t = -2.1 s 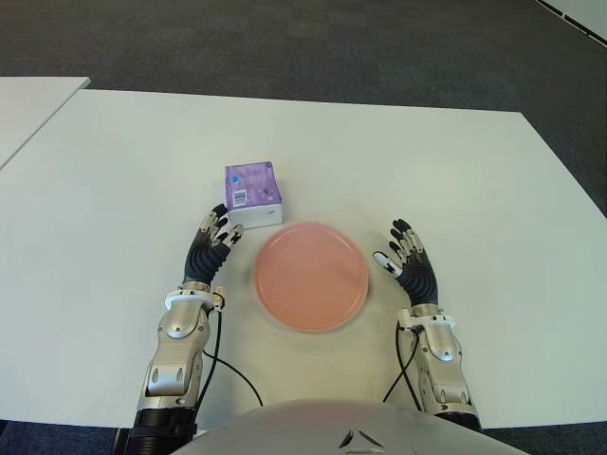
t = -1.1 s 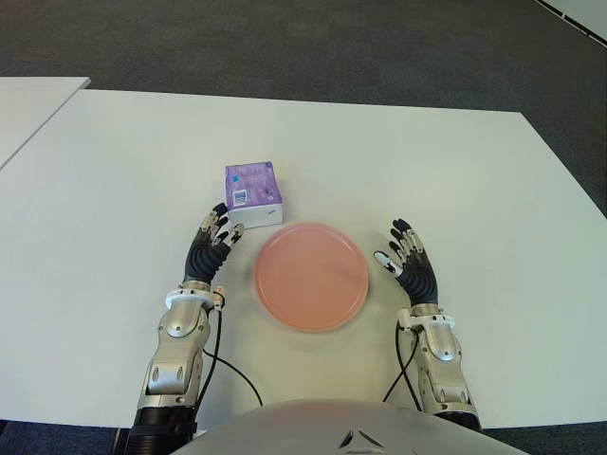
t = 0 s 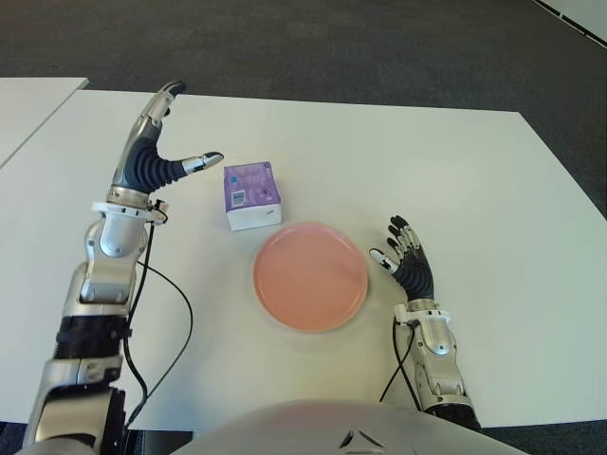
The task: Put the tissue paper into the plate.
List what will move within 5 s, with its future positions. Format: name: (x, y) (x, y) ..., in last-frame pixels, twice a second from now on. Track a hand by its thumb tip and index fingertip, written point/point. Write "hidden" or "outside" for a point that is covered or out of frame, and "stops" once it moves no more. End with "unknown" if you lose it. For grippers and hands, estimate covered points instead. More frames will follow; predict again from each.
left robot hand: (223, 156)/(184, 85) (226, 157)/(207, 85) (264, 195)/(266, 143) (272, 217)/(275, 175) (282, 215)/(284, 175) (281, 214)/(283, 175) (276, 213)/(279, 172) (264, 209)/(269, 168) (259, 213)/(265, 172) (254, 217)/(261, 176) (252, 216)/(259, 173)
right robot hand: (370, 250)/(396, 216) (368, 248)/(395, 213) (364, 245)/(390, 210) (366, 243)/(392, 209) (365, 244)/(391, 209) (363, 246)/(389, 209) (363, 247)/(385, 208) (366, 248)/(387, 208) (368, 249)/(389, 210) stops

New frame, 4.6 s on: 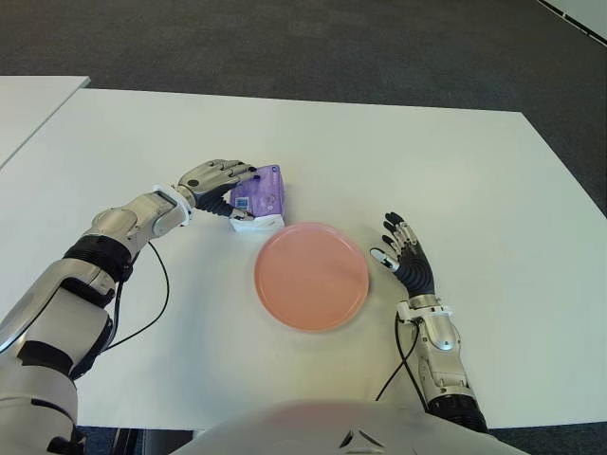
left robot hand: (253, 218)/(260, 176) (252, 215)/(259, 173) (251, 212)/(258, 169) (249, 209)/(257, 165) (251, 210)/(259, 164) (252, 210)/(260, 163) (254, 215)/(264, 167) (257, 221)/(268, 175) (260, 227)/(272, 183) stops

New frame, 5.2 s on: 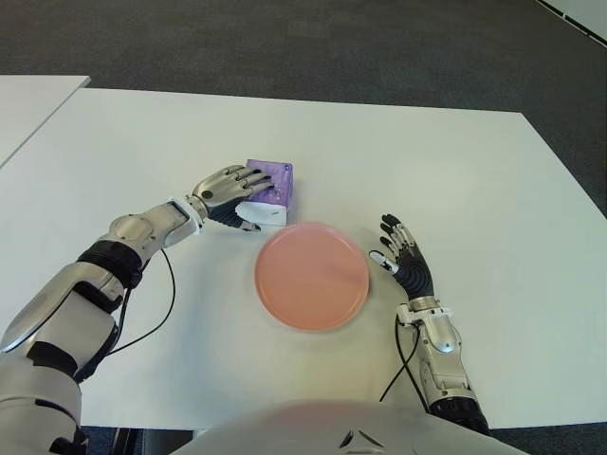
purple tissue pack: (266, 192) (266, 191) (266, 189) (266, 188) (266, 188) (262, 192) (260, 193) (259, 193) (258, 193) (254, 191) (245, 142)
left robot hand: (261, 228)/(275, 185) (260, 227)/(275, 184) (260, 226)/(274, 184) (259, 225)/(274, 183) (259, 225)/(275, 182) (261, 222)/(272, 187) (263, 221)/(271, 189) (265, 221)/(271, 189) (266, 221)/(269, 189) (263, 217)/(265, 184) (258, 174)/(250, 133)

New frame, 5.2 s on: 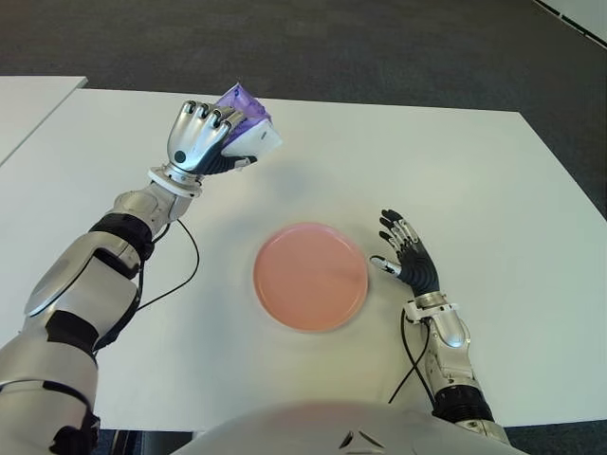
purple tissue pack: (242, 126) (253, 112) (272, 137) (294, 185) (294, 229) (295, 257) (299, 258) (303, 260) (309, 262) (315, 265) (318, 264)
left robot hand: (256, 159)/(246, 117) (269, 151)/(258, 106) (282, 176)/(277, 131) (294, 221)/(300, 176) (290, 261)/(308, 218) (289, 289)/(311, 248) (294, 292)/(315, 254) (299, 296)/(320, 260) (305, 299)/(324, 263) (312, 303)/(327, 264) (310, 307)/(335, 258)

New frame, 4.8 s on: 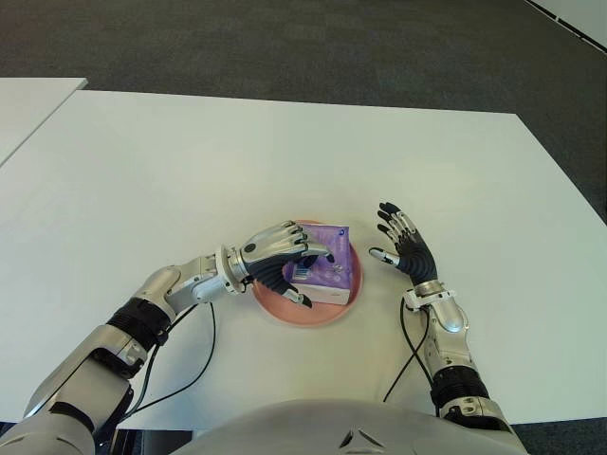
left robot hand: (311, 306)/(333, 261) (309, 309)/(338, 253) (307, 310)/(341, 248) (303, 304)/(338, 243) (281, 231)/(314, 159) (218, 136)/(253, 85) (229, 164)/(250, 123) (240, 193)/(248, 160) (251, 222)/(245, 197) (267, 221)/(259, 192) (274, 220)/(266, 191)

